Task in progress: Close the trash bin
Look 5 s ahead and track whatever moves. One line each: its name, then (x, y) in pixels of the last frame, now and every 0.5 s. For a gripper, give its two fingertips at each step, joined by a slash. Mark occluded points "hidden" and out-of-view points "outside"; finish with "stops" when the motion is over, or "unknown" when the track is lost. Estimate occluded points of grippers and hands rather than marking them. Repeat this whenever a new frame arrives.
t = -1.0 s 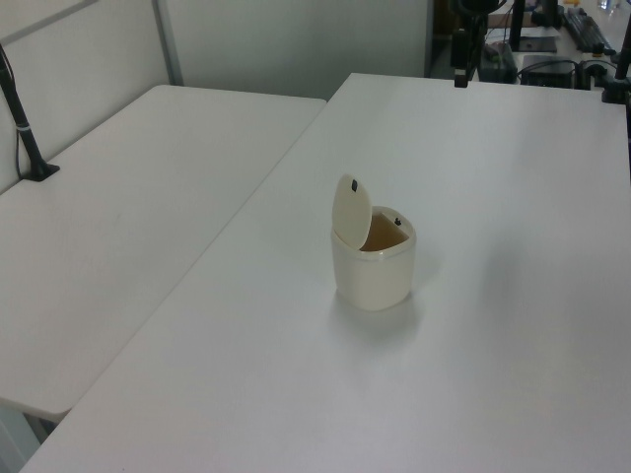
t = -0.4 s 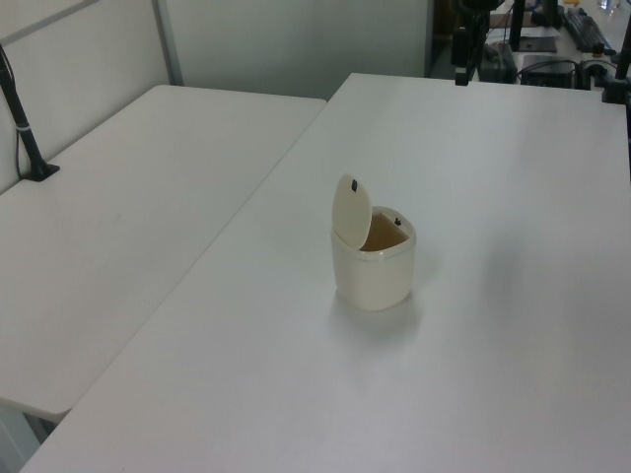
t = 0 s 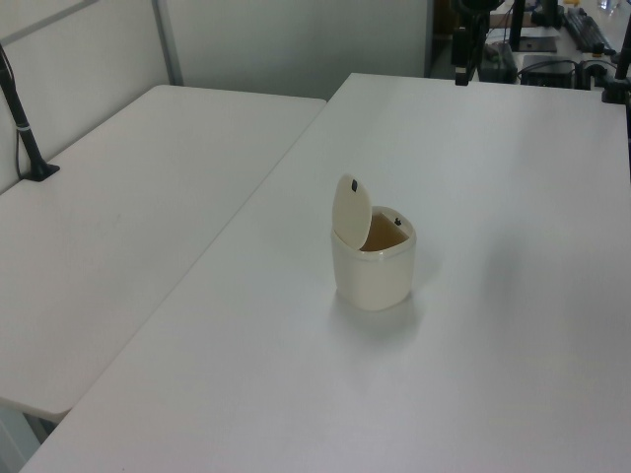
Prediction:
gripper: (476, 64)/(463, 85) (475, 65)/(463, 85) (470, 79)/(468, 84) (470, 81)/(469, 83) (464, 99)/(463, 101) (438, 121)/(438, 123) (385, 156)/(385, 158) (343, 143)/(342, 144) (330, 160)/(330, 162) (335, 182)/(336, 184) (365, 195)/(365, 195)

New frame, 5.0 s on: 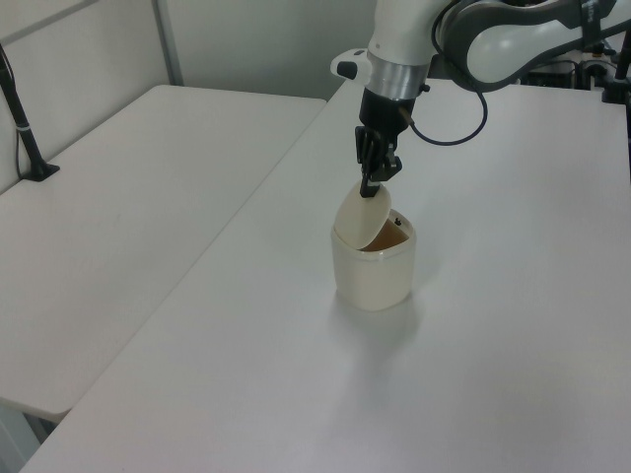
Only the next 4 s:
cream trash bin lid: (363, 214) (369, 219) (372, 226) stops
gripper: (366, 196)/(366, 196) (383, 207)/(383, 207) (388, 214)/(388, 214) (390, 221)/(390, 221) (385, 181)/(385, 181) (436, 114)/(436, 114) (476, 95)/(475, 98) (484, 81)/(474, 97) (488, 67)/(475, 91)

